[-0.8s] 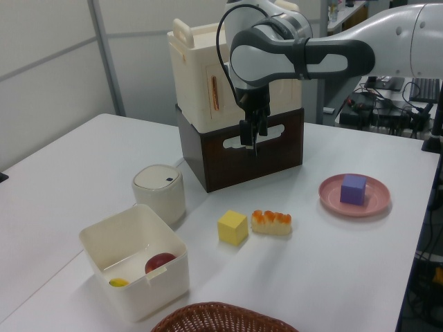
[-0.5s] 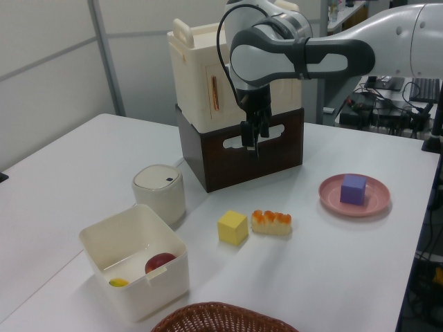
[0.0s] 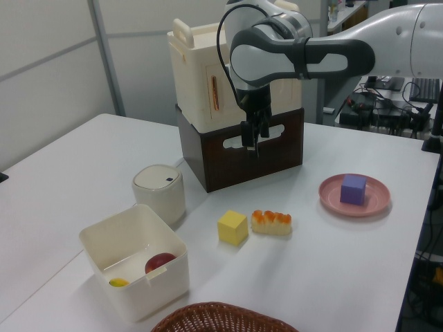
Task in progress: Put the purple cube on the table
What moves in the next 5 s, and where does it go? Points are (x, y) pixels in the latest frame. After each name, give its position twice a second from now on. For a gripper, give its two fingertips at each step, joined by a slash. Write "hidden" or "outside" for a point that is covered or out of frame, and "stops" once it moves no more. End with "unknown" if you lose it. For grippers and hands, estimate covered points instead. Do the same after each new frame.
purple cube: (353, 190) (353, 190) (353, 190) (353, 190) (353, 190) (353, 190) (352, 190) (335, 181) (298, 188) (267, 222) (256, 239)
gripper: (265, 138)/(255, 157) (266, 137)/(255, 155) (288, 117)/(278, 135) (318, 138)/(311, 154) (353, 156)/(348, 169) (360, 170)/(356, 184) (358, 181)/(353, 193) (344, 166)/(340, 176) (294, 181)/(293, 192) (273, 192)/(272, 210) (262, 161)/(256, 181)

